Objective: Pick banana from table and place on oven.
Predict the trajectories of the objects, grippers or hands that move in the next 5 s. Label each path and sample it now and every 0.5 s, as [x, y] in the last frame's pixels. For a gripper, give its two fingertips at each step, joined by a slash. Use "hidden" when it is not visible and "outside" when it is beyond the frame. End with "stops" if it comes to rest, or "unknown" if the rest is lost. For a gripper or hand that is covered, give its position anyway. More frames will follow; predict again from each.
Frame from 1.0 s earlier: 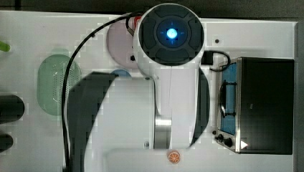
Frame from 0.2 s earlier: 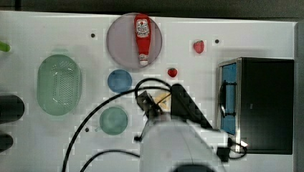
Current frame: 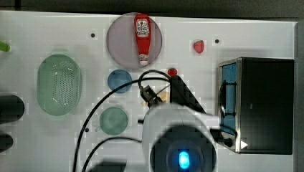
peeled yellow banana: [160, 101] [160, 101] [160, 101] [160, 101] hidden hidden hidden [222, 83] [264, 92] hidden hidden
gripper: [171, 122]/[152, 96] [169, 123]/[157, 104] [162, 117]/[151, 101] [161, 112]/[154, 102] [161, 103]/[156, 97] [159, 104]/[154, 96] [169, 86]/[163, 77] [224, 91]/[218, 80] [271, 107]/[266, 99] [276, 113]/[267, 105] [292, 115]/[269, 97]

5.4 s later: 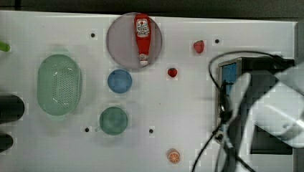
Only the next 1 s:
gripper: [268, 104]/[245, 89] [203, 80]/[181, 63] [171, 103]/[145, 79]

